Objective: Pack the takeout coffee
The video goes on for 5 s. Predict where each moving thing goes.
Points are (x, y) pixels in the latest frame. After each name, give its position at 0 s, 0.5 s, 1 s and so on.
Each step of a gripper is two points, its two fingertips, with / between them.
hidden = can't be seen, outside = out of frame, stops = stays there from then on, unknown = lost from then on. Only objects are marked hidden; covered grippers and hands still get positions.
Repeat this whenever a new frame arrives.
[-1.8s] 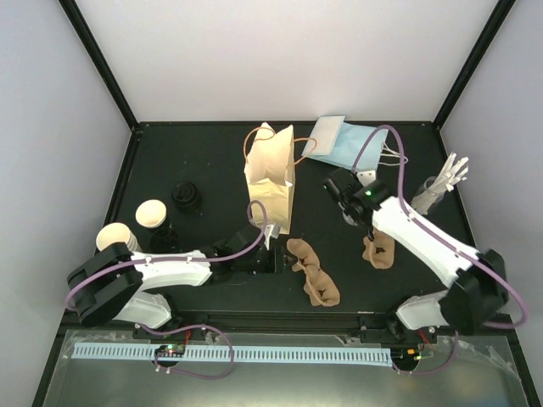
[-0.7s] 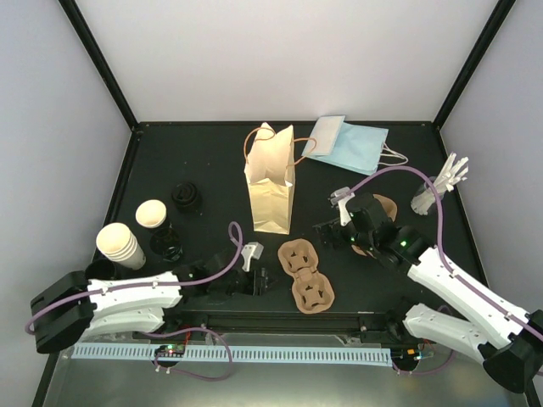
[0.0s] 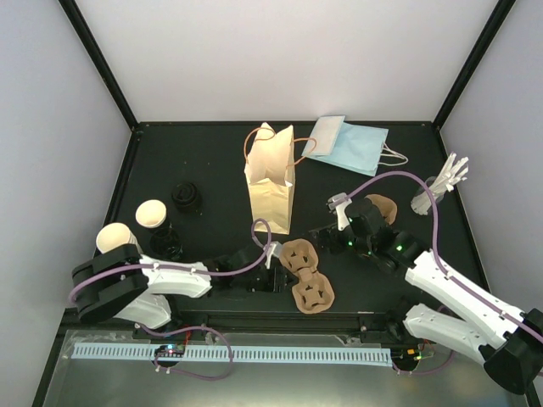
brown pulp cup carrier: (306, 276) (314, 271) (313, 270) (304, 270) (293, 270) (291, 270) (291, 270) (291, 270) (291, 270) (291, 265) (295, 257)
left gripper: (298, 277)/(297, 283) (307, 257)/(306, 264) (302, 261)/(300, 267) (291, 269)/(289, 275) (279, 275)/(277, 282) (269, 276)/(268, 283) (259, 272)/(258, 279) (256, 270)/(255, 276) (255, 269)/(255, 275) (252, 269)/(252, 275) (249, 260)/(249, 267)
right gripper: (309, 231)/(319, 248) (309, 235)/(318, 254) (315, 244)/(319, 260) (304, 257)/(306, 270) (285, 270)/(288, 283) (288, 272)/(293, 285) (283, 270)/(292, 284) (282, 270)/(292, 284) (283, 270)/(293, 283) (285, 265)/(295, 278) (290, 258)/(300, 270)

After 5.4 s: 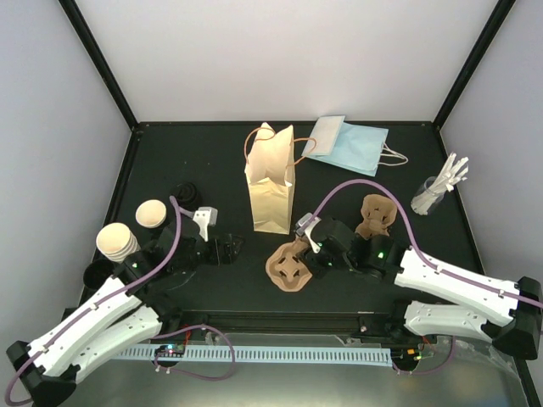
brown pulp cup carrier: (300, 253) (304, 254) (305, 253) (310, 244) (314, 236) (316, 225) (300, 207) (282, 198) (271, 201) (272, 205) (277, 207)
tan paper bag with handles: (271, 180) (271, 180) (271, 180) (267, 181) (262, 182) (261, 186) (261, 197) (263, 205) (266, 209) (267, 211) (267, 213)
left gripper: (243, 239)/(244, 246) (246, 202)/(243, 217) (259, 164)/(258, 175) (253, 165)/(251, 175) (247, 166)/(245, 175) (240, 171)/(237, 180) (241, 180)/(237, 188) (242, 186)/(238, 193) (244, 188)/(240, 195) (245, 191)/(241, 197) (248, 193)/(244, 199)
right gripper: (296, 254)/(305, 265) (299, 256)/(307, 266) (301, 254)/(309, 265) (305, 246)/(311, 255) (310, 237)/(314, 244) (312, 226)/(316, 233) (298, 207)/(301, 213) (281, 196)/(284, 202) (269, 197)/(271, 202) (270, 200)/(271, 205) (277, 203)/(278, 208)

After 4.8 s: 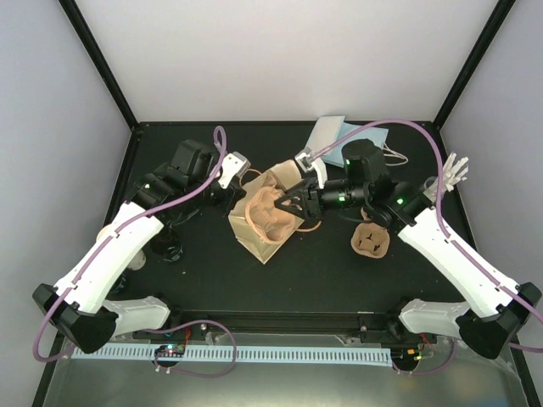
brown pulp cup carrier: (275, 205) (282, 210) (281, 208) (283, 199) (280, 190) (273, 189) (264, 189) (262, 184) (264, 181) (270, 179) (277, 174)
tan paper bag with handles: (267, 212) (267, 216) (266, 216) (266, 216) (266, 214) (266, 214) (266, 215) (270, 211) (277, 206) (280, 203) (284, 199)
left gripper: (246, 192)/(242, 198) (251, 194)/(248, 200) (255, 192)/(252, 198) (258, 184)/(255, 190) (254, 171)/(251, 178) (246, 166)/(244, 173) (237, 163)/(236, 171) stops
right gripper: (274, 201)/(276, 206) (282, 206)/(283, 211) (282, 203)/(283, 208) (287, 192)/(288, 198) (283, 184)/(285, 190) (274, 182)/(275, 187) (262, 182)/(264, 187) (260, 181)/(262, 186) (264, 180)/(266, 185) (269, 176)/(271, 181) (276, 169)/(277, 174)

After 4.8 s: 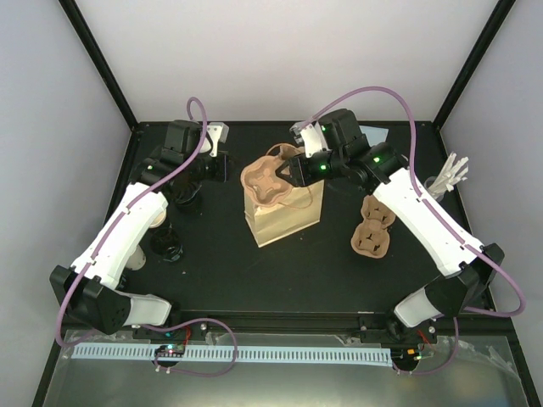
brown pulp cup carrier: (276, 175) (279, 173) (274, 171) (281, 165) (305, 156) (313, 156) (313, 158) (307, 175) (297, 198) (284, 208) (279, 206)
tan paper bag with handles: (283, 199) (286, 197) (288, 197) (288, 197) (288, 197) (288, 197) (287, 197) (277, 198) (266, 193) (263, 198) (264, 198)
left gripper: (237, 164)/(236, 171) (237, 164)/(237, 171) (246, 166)/(245, 174) (250, 169)/(248, 176) (262, 166)/(259, 171) (270, 151)/(259, 164) (272, 159)/(267, 164) (260, 165)/(256, 171) (247, 170)/(243, 177) (247, 178)/(243, 184) (247, 178)/(243, 184)
right gripper: (275, 170)/(277, 175) (277, 168)/(279, 173) (273, 167)/(275, 172) (282, 161)/(283, 166) (309, 153)/(311, 159) (319, 153)/(320, 159) (318, 155)/(320, 161) (312, 171)/(314, 177) (301, 192)/(302, 197) (287, 201)/(288, 207) (280, 199)/(282, 204)

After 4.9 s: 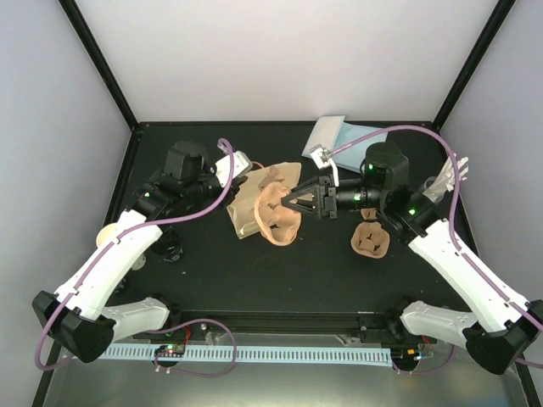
brown pulp cup carrier: (279, 206) (274, 205) (272, 205) (275, 208) (279, 208) (282, 207) (285, 206) (287, 203) (287, 198) (290, 196) (293, 198)
tan paper bag with handles: (264, 198) (265, 198) (266, 198) (269, 199) (271, 201) (274, 203) (276, 205) (279, 207) (285, 213) (288, 215) (289, 216)
left gripper: (247, 178)/(243, 184) (247, 176)/(243, 182) (248, 175)/(243, 181) (248, 175)/(244, 181) (251, 177)/(248, 183) (255, 180)/(252, 186) (259, 184)/(257, 189) (264, 186)/(261, 191) (264, 187)/(262, 192) (265, 187)/(262, 192) (267, 189)/(265, 195)
right gripper: (281, 199)/(283, 204) (275, 198)/(276, 203) (273, 199)/(274, 204) (277, 201)/(279, 206) (282, 201)/(284, 207) (283, 200)/(286, 206) (285, 199)/(289, 206) (288, 196)/(291, 203) (288, 192)/(292, 199) (290, 190)/(294, 198) (294, 191)/(297, 199)

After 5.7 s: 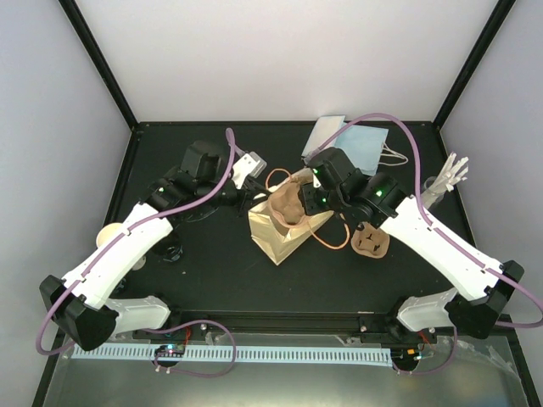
tan paper bag with handles: (290, 216) (291, 216) (293, 215) (295, 215) (296, 215) (296, 215) (296, 215) (296, 215) (296, 215) (300, 217) (305, 220)
left gripper: (271, 192)/(268, 198) (273, 193)/(270, 198) (275, 194)/(272, 199) (278, 196)/(275, 201) (276, 198)/(273, 204) (277, 213)/(274, 219) (291, 230)/(288, 237) (304, 228)/(303, 245) (312, 219)/(313, 240) (320, 230)/(320, 243) (327, 246)/(325, 251)

